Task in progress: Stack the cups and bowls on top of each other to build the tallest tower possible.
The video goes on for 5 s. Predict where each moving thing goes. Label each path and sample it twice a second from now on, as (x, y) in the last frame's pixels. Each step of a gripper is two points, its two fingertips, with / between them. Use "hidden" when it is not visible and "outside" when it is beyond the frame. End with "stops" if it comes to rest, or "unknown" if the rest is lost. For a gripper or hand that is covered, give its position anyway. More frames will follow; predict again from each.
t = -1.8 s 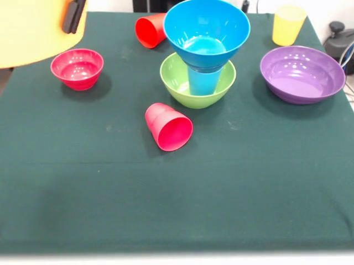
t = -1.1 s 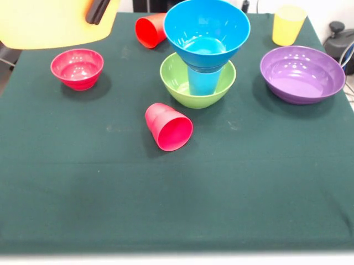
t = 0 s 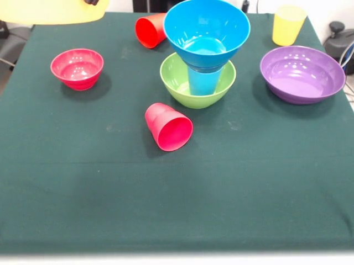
yellow bowl: (43, 1) (39, 1) (41, 1) (47, 1) (56, 2) (65, 4) (67, 4) (67, 2) (68, 2) (77, 1) (84, 1)
black gripper: (90, 4)/(87, 1) outside outside (95, 4)/(92, 1) (101, 13)/(98, 9) (111, 27)/(107, 22) (114, 26)/(110, 21) (114, 21)/(111, 16) (117, 16)/(113, 12) (121, 13)/(117, 9) outside

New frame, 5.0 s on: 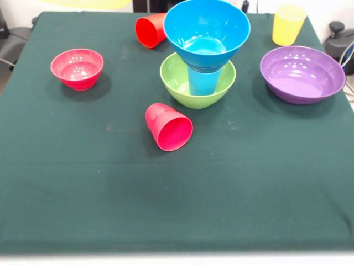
yellow bowl: (84, 1) hidden hidden (94, 1) (95, 1) (100, 1) hidden hidden hidden hidden hidden

